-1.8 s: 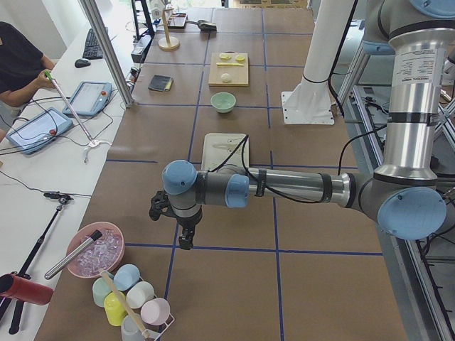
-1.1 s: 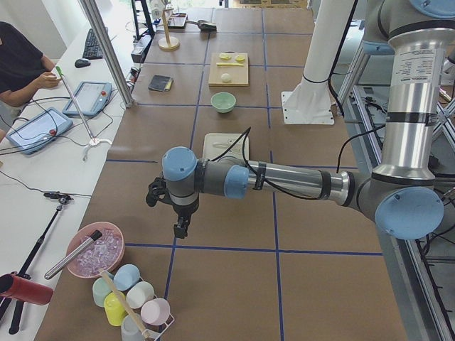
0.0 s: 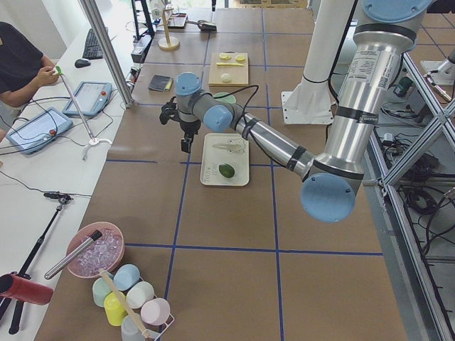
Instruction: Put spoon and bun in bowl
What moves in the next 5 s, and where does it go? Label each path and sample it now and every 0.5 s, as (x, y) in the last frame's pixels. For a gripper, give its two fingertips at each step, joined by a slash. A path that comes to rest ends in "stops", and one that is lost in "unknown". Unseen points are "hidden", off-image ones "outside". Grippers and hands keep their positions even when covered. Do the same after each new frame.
white spoon: (227, 147) (227, 147) (227, 147) (227, 147) (227, 147) (227, 147) (227, 146) (227, 145) (225, 141) (218, 125) (216, 106)
robot's left gripper: (189, 152)/(196, 135) (206, 146)/(209, 130) (216, 145)/(218, 132) (219, 151)/(221, 138) (220, 151)/(222, 139) (222, 151)/(223, 141) (222, 151)/(223, 142) (223, 149)/(223, 146) (222, 144)/(222, 142) (212, 128)/(213, 125) (211, 109)/(210, 107)
robot's right gripper: (215, 11)/(214, 6) (212, 15)/(213, 11) (213, 19)/(214, 15) (214, 23)/(216, 19) (215, 24)/(216, 20) (215, 26)/(216, 22) (215, 27)/(217, 23) (216, 28)/(217, 24) (217, 33)/(218, 28) (219, 47)/(220, 42) (225, 70)/(226, 63)

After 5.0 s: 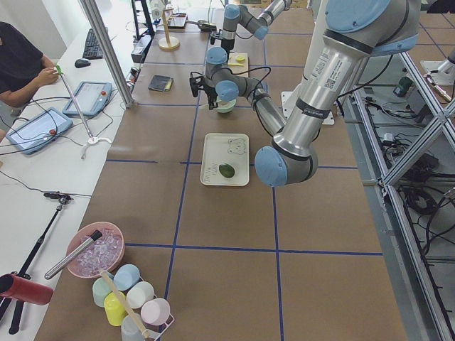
white spoon: (216, 107) (218, 104) (219, 101) (221, 99) (220, 101) (218, 103) (218, 104) (218, 104) (218, 104) (218, 104) hidden
robot's left gripper: (211, 110)/(210, 107) (213, 105)/(212, 102) (216, 104)/(215, 102) (218, 100)/(217, 98) (218, 98)/(217, 96) (217, 99)/(216, 97) (214, 101)/(211, 95) (209, 106)/(204, 92) (198, 110)/(196, 95) (184, 117)/(184, 102) (173, 125)/(176, 110)
robot's right gripper: (224, 68)/(225, 62) (229, 79)/(230, 71) (230, 80)/(230, 76) (229, 78)/(229, 77) (226, 74)/(226, 73) (225, 73)/(225, 72) (225, 73)/(225, 73) (223, 74)/(223, 73) (220, 82)/(220, 82) (224, 95)/(224, 94) (226, 97)/(225, 93)

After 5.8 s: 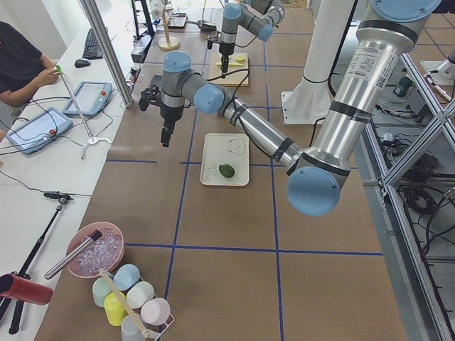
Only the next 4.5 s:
robot's left gripper: (165, 147)/(171, 131) (158, 179)/(168, 161) (167, 211)/(177, 189) (177, 230)/(186, 207) (189, 243)/(197, 218) (196, 246)/(202, 221) stops
robot's right gripper: (223, 76)/(222, 68) (217, 49)/(215, 41) (214, 21)/(211, 15) (216, 5)/outside (221, 3)/outside stops

